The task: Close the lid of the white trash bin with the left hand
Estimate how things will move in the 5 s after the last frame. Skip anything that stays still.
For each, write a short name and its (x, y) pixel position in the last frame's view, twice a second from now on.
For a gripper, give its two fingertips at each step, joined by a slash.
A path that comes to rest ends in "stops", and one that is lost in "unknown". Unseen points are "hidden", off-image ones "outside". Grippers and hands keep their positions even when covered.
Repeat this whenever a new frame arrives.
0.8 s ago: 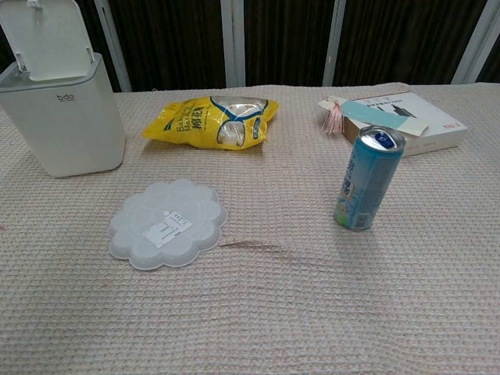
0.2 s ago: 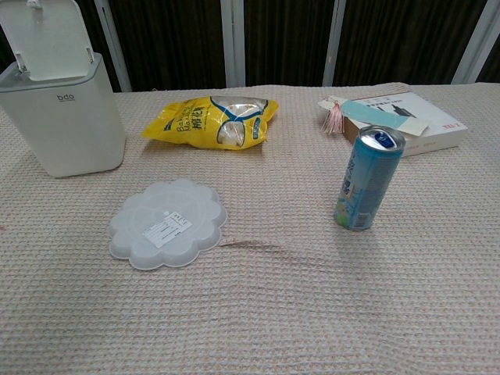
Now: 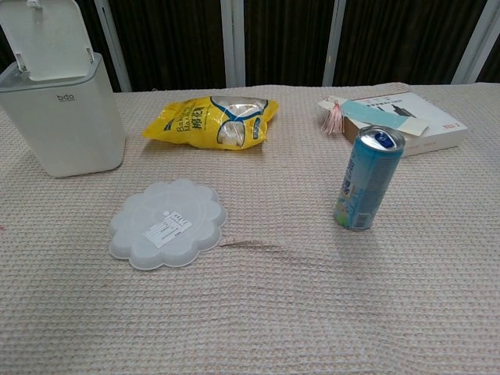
white trash bin lid: (47, 36) (47, 36) (47, 36) (47, 36) (47, 36) (45, 36) (42, 41) (43, 56) (48, 68) stops
left gripper: outside outside outside outside outside (8, 11)/(11, 9) (11, 22)/(14, 20) (18, 50)/(21, 48) (26, 73)/(29, 72) (28, 81)/(32, 79) outside

